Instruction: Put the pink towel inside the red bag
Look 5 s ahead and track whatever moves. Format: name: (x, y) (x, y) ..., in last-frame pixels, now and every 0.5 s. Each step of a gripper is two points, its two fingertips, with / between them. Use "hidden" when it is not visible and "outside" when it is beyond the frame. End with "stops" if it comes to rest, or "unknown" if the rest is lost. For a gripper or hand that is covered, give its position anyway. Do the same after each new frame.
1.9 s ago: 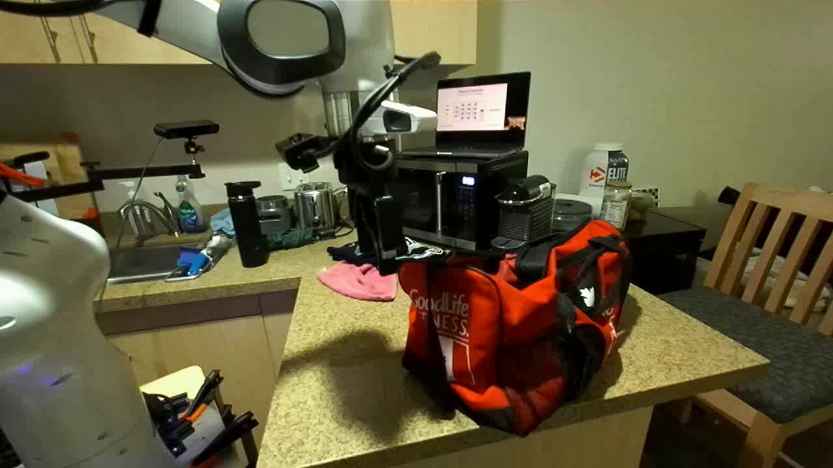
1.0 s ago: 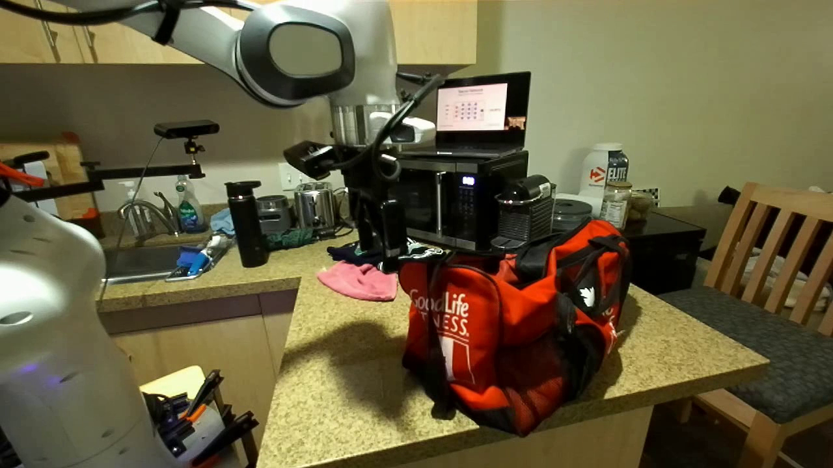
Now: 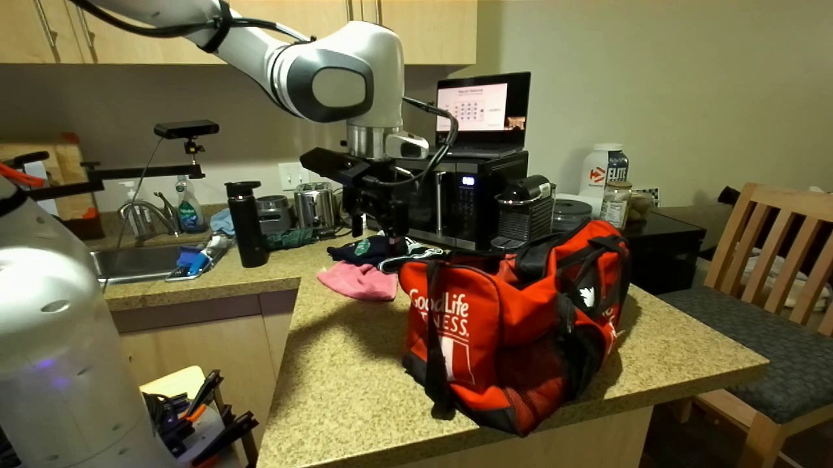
gripper: (389, 254)/(359, 238) (387, 247)/(354, 235) (389, 241)/(357, 232) (384, 246)/(355, 237) (381, 244)/(353, 237) (381, 243)/(353, 235) (372, 252)/(345, 242) (375, 262)/(349, 252) (377, 273)/(352, 262) (378, 283)/(353, 271) (383, 286)/(357, 275)

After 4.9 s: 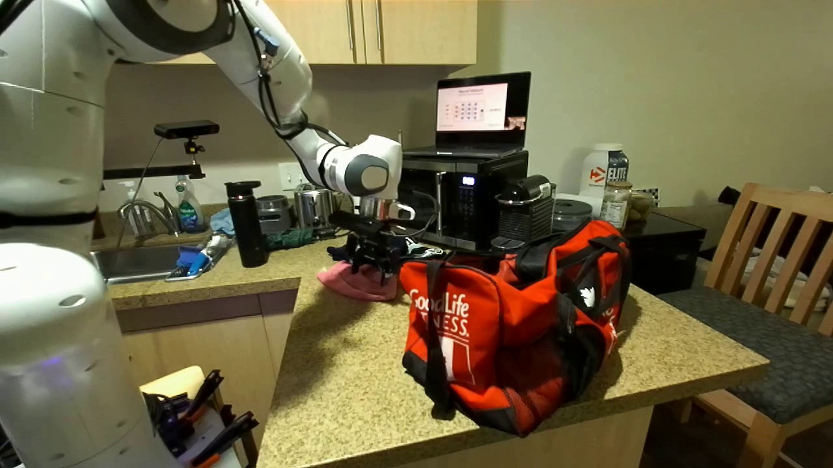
pink towel: (358, 281) (358, 281) (358, 281) (355, 279) (362, 276) (381, 270) (393, 263) (391, 255) (388, 239) (408, 223) (445, 213)
gripper: (383, 285)/(356, 275) (383, 292)/(356, 282) (382, 297)/(360, 289) (373, 294)/(366, 291) (382, 282)/(379, 281) (402, 254)/(400, 253) (409, 240)/(407, 239) (393, 229)/(390, 228) (386, 204)/(383, 203) (407, 180)/(404, 180) (445, 172)/(442, 172)

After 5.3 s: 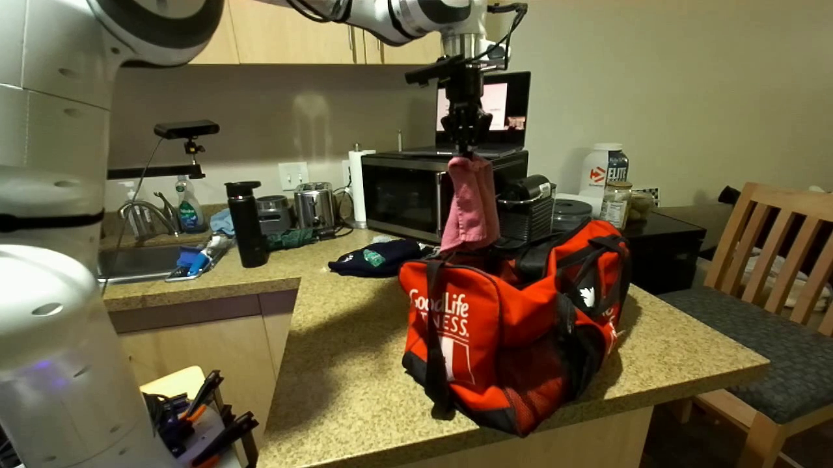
pink towel: (470, 207) (490, 183) (499, 168) (496, 198) (488, 242) (483, 272) stops
gripper: (468, 164)/(465, 163) (486, 134)/(484, 134) (494, 111)/(492, 111) (483, 118)/(482, 119) (475, 158)/(473, 159) (469, 189)/(460, 188) (409, 217)/(391, 210) (394, 231)/(369, 225) (408, 244)/(382, 237) stops

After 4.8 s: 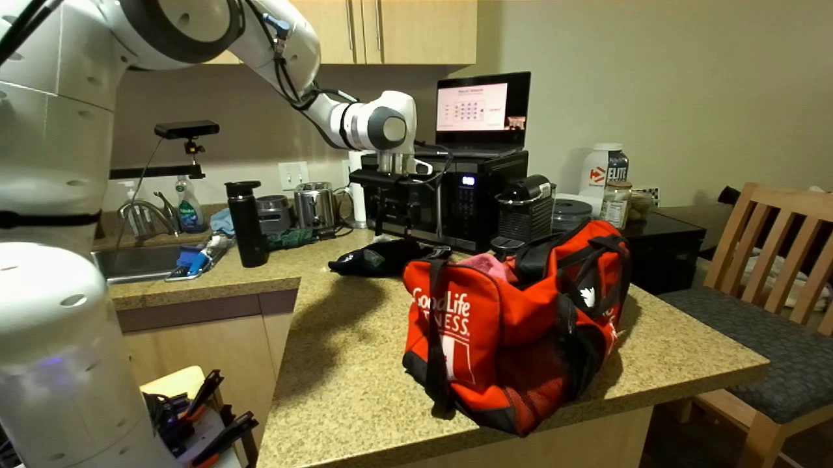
gripper: (407, 243)/(380, 236) (407, 243)/(380, 236) (408, 243)/(382, 237) (422, 247)/(396, 240) (436, 251)/(411, 245) (447, 259)/(424, 250) (448, 268)/(427, 259) (454, 269)/(434, 261) (467, 269)/(447, 260) (468, 260)/(447, 251) (474, 252)/(453, 244)

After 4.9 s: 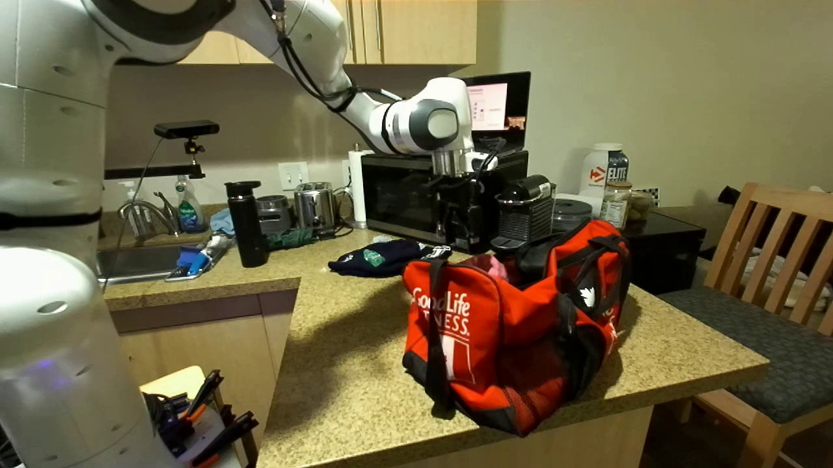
pink towel: (484, 272) (484, 272) (484, 272) (484, 272) (485, 272) (489, 262) (495, 258) (501, 269) hidden hidden hidden
gripper: (472, 253)/(452, 244) (481, 255)/(460, 246) (485, 267)/(468, 259) (483, 271)/(476, 267) (481, 268)/(480, 268) (494, 242)/(493, 241) (503, 235)/(502, 234) (507, 253)/(506, 252) (506, 266)/(500, 255) (492, 228)/(476, 211) (457, 197)/(431, 186)

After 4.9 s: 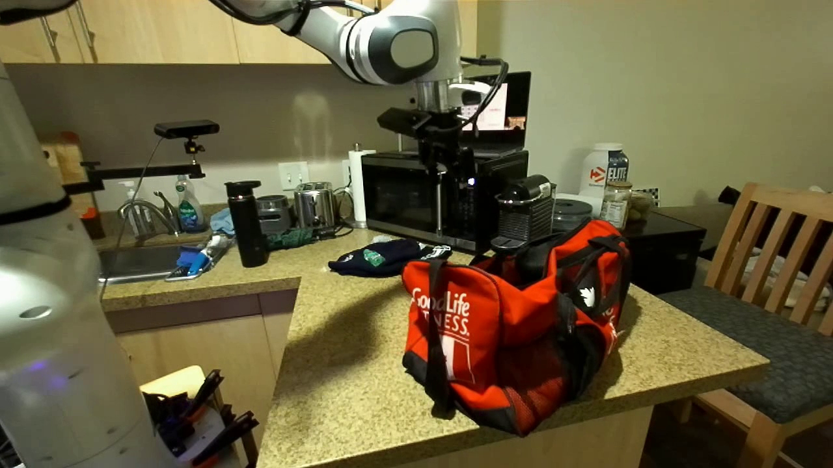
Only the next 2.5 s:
gripper: (461, 198)/(436, 187) (439, 195)/(409, 187) (421, 203)/(389, 194) (412, 215)/(380, 206) stops

